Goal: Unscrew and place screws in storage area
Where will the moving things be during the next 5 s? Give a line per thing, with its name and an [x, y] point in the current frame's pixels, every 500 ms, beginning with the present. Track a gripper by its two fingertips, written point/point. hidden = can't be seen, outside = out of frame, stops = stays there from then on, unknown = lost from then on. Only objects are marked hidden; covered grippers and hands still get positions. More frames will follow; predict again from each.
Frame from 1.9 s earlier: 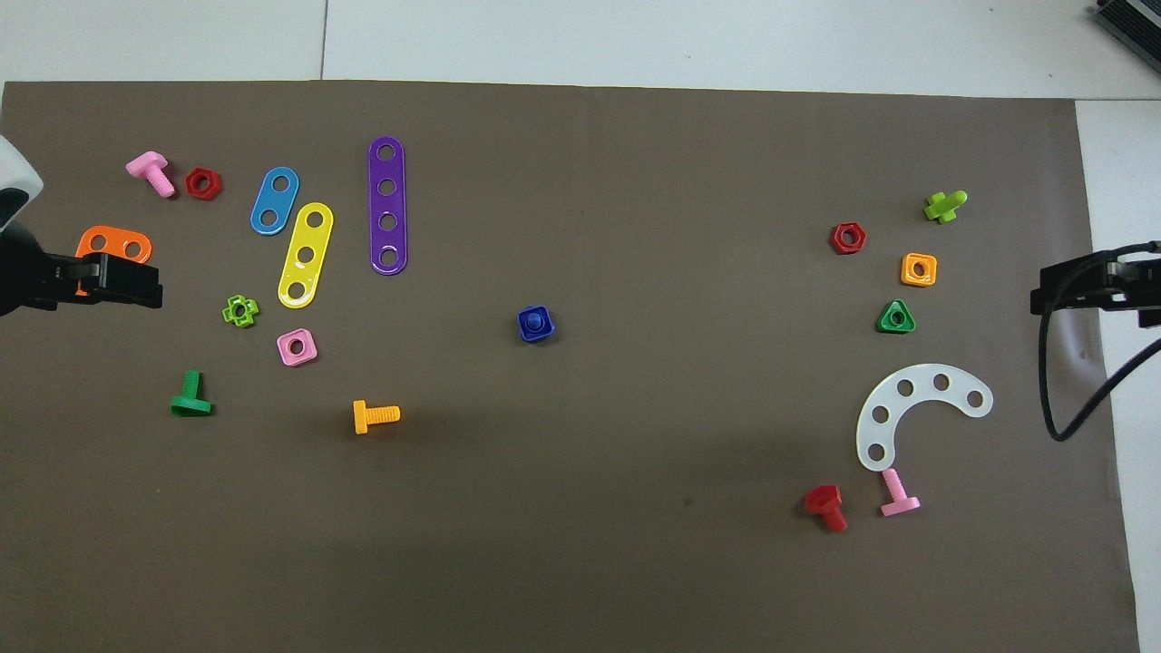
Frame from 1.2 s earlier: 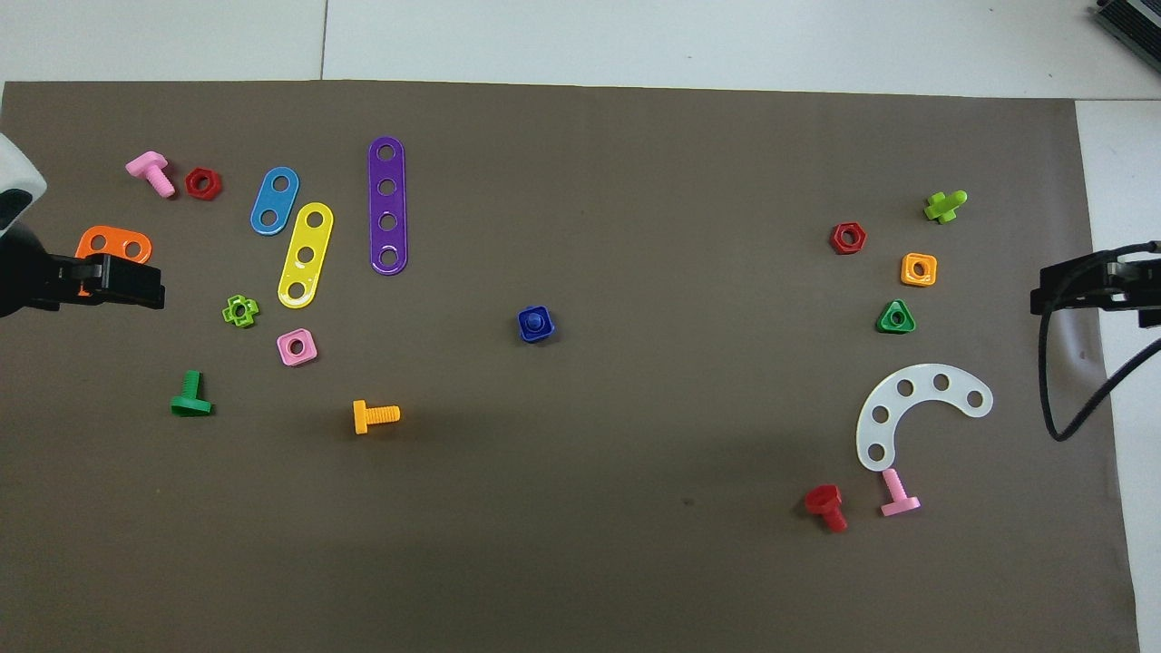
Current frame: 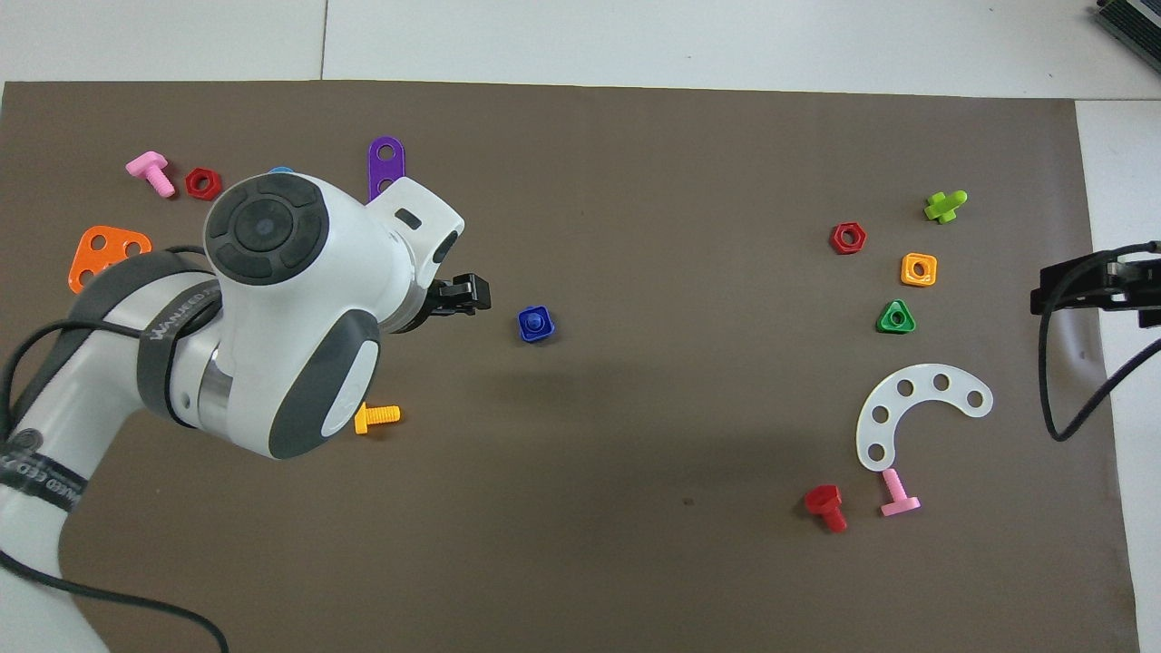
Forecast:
blue square nut: [535, 323] [535, 323] hidden hidden hidden hidden hidden hidden hidden hidden [455, 283]
robot's left gripper: [463, 302]/[389, 312] [543, 312]/[480, 326] [563, 312]/[506, 324] [560, 310]/[509, 319] [557, 315]/[509, 324] [555, 317]/[511, 325] [551, 318]/[516, 325] [549, 319]/[518, 324] [550, 314]/[519, 319] [540, 305]/[507, 311] [465, 271]/[432, 276]

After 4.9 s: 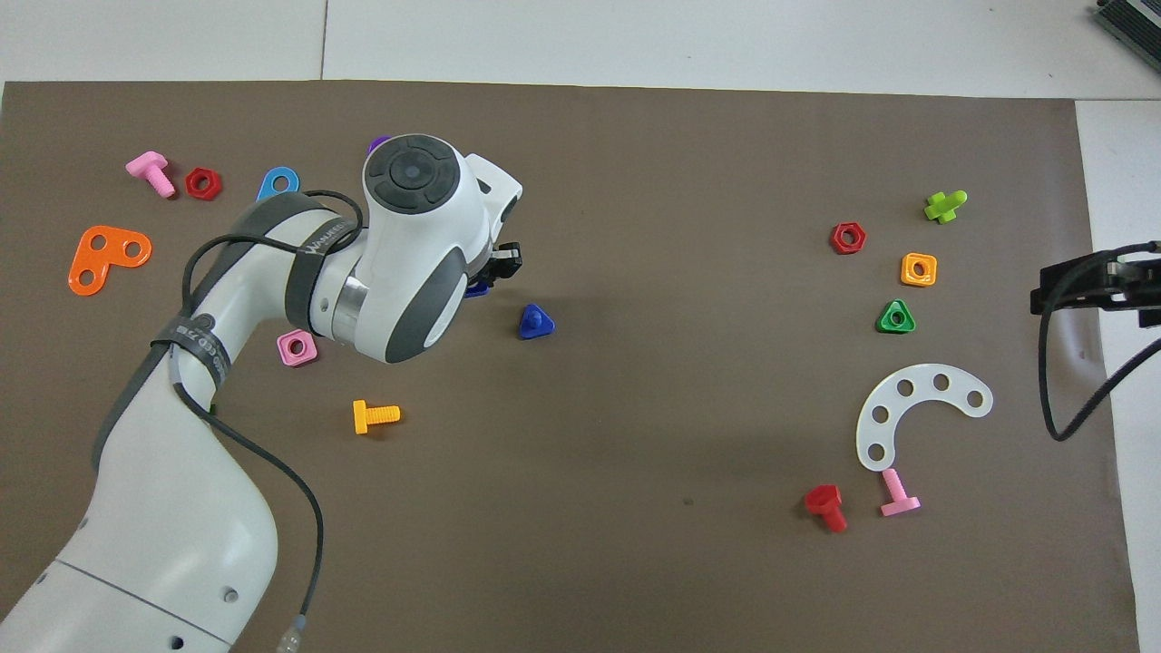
blue square nut: [472, 281] [396, 290] [362, 306] [367, 322] stops
blue triangular-head screw: [535, 323] [535, 323] [535, 323] [535, 323] [535, 323] hidden hidden hidden hidden hidden [791, 239]
robot's left gripper: [488, 276]/[456, 282] [381, 282]/[347, 283] [376, 312]/[345, 311] [375, 307]/[309, 305] [233, 296]/[156, 295] [143, 315]/[49, 319] [137, 326]/[35, 331] [138, 325]/[37, 330] [139, 315]/[39, 318] stops
robot's right gripper: [1142, 314]/[1040, 302] [1142, 314]/[1040, 302] [1094, 298]/[993, 294] [858, 269]/[775, 265] [625, 280]/[557, 268] [563, 289]/[505, 283] [555, 314]/[510, 311] [550, 319]/[525, 317] [546, 320]/[528, 319] [553, 305]/[539, 304] [754, 226]/[737, 224]

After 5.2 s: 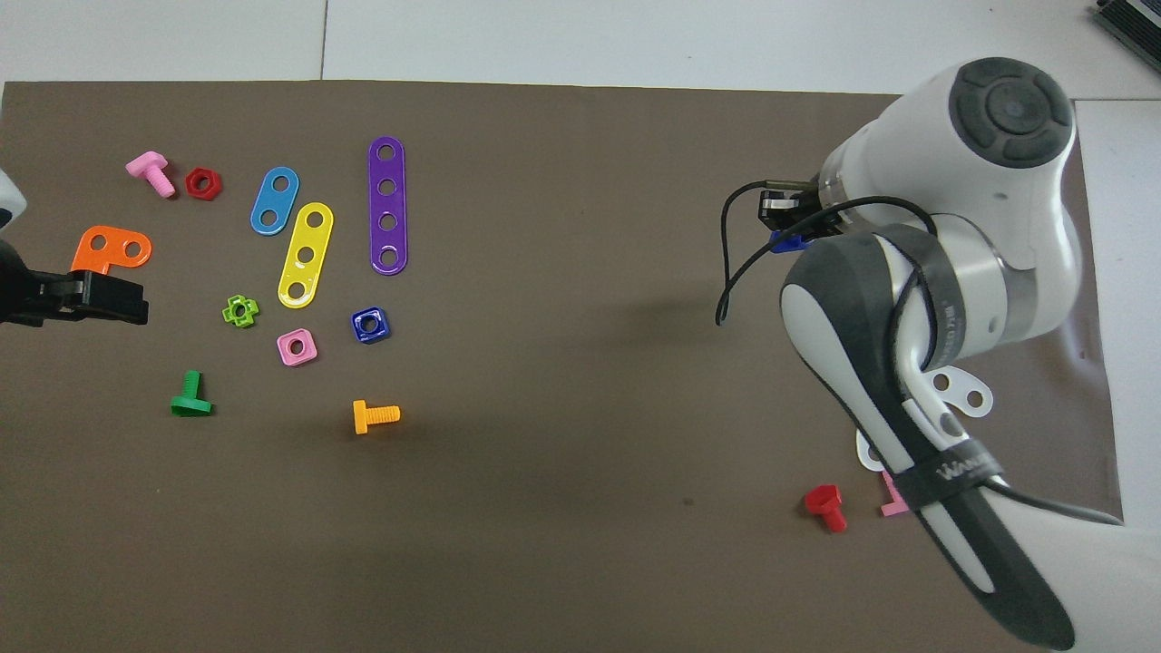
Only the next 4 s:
blue triangular-head screw: [791, 239] [853, 298] [851, 309] stops
robot's right gripper: [822, 235]/[807, 233] [867, 292]/[854, 291] [868, 308]/[856, 307] [865, 309]/[849, 307] [929, 280]/[865, 274] [1066, 284]/[976, 277] [1103, 303]/[1007, 295] stops

